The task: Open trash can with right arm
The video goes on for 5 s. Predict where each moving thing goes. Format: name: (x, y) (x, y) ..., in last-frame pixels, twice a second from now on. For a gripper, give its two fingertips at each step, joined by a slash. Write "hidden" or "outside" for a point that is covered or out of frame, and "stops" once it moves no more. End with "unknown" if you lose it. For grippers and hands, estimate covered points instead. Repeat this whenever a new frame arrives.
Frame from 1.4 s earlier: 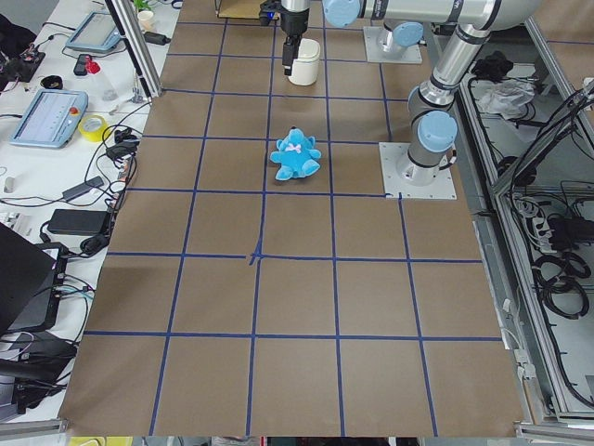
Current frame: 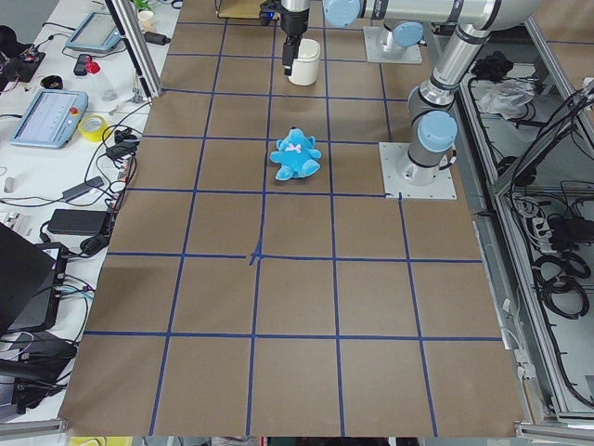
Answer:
right gripper: (301, 24)/(301, 22) (301, 24)/(301, 22) (301, 24)/(301, 22) (301, 24)/(301, 22) (301, 24)/(301, 22) (301, 25)/(301, 23) (302, 26)/(302, 25) (303, 29)/(303, 27) (303, 31)/(303, 29) (304, 34)/(304, 32) (304, 36)/(304, 34)

